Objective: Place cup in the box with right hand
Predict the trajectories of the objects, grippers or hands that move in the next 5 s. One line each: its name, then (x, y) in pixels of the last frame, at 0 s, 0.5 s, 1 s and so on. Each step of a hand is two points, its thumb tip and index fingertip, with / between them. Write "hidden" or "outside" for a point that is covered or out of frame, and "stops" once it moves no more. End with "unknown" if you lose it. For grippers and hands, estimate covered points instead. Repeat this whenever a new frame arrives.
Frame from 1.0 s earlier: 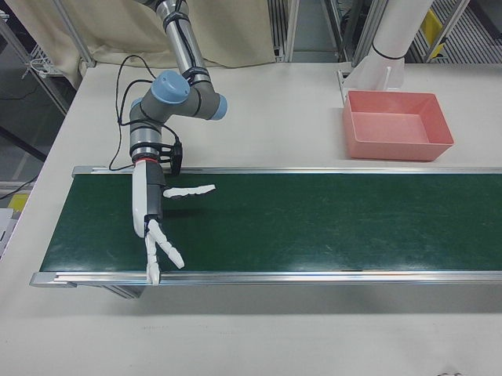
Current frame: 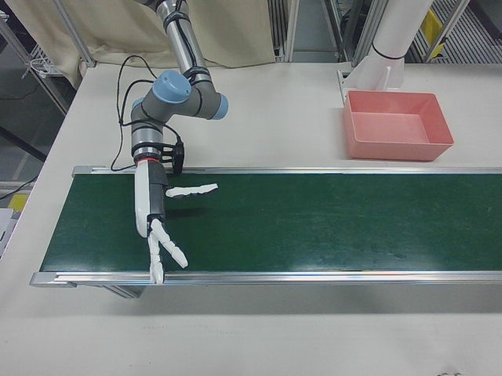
blue plastic cup: hidden hidden hidden hidden hidden (420, 213) (366, 213) (313, 213) (261, 213) (231, 206) (204, 197)
white robot hand: (217, 186)/(186, 265) (217, 186)/(187, 265) (218, 187)/(189, 266) (221, 186)/(192, 265) (223, 185)/(195, 264) (225, 185)/(197, 264) (226, 186)/(199, 264) (226, 185)/(200, 264) (227, 185)/(201, 264) (227, 187)/(210, 249) (227, 190)/(220, 232)

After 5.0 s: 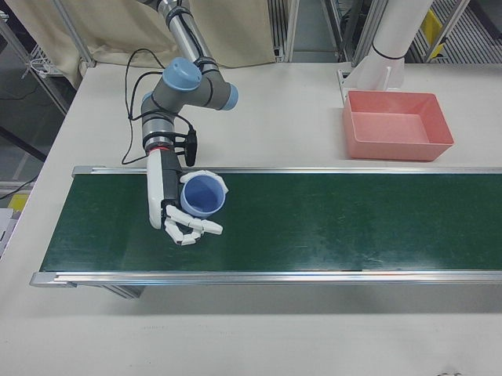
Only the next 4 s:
blue plastic cup: (202, 196) (259, 172) (304, 151) (340, 132) (376, 114) (381, 114) stops
white robot hand: (227, 190)/(221, 230) (268, 157)/(284, 203) (314, 123)/(343, 171) (365, 88)/(398, 137) (416, 54)/(454, 103) (420, 52)/(457, 101) (368, 72)/(388, 135) (297, 100)/(292, 181) (248, 118)/(227, 213)

